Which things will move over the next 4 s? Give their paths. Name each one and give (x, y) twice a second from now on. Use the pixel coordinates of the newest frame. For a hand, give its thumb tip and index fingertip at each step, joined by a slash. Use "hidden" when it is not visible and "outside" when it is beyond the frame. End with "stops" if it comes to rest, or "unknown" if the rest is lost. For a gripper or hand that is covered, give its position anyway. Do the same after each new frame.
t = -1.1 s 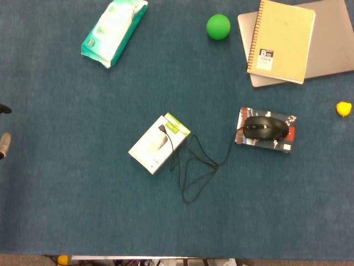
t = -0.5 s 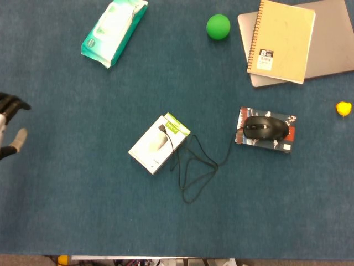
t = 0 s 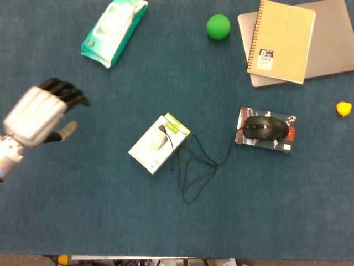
black USB plug of the mouse cable: (163, 129) (163, 129) (163, 129) (163, 129) (163, 129) (162, 129) (161, 130) (160, 127) (152, 104)
five-fingered robot hand: (75, 123)/(87, 104) (117, 131)/(134, 116) (149, 132)/(165, 120) (159, 131)/(171, 122) (158, 133)/(170, 126) (159, 133)/(168, 127) (159, 131)/(165, 127) (158, 130)/(164, 126) (148, 108)/(154, 103)

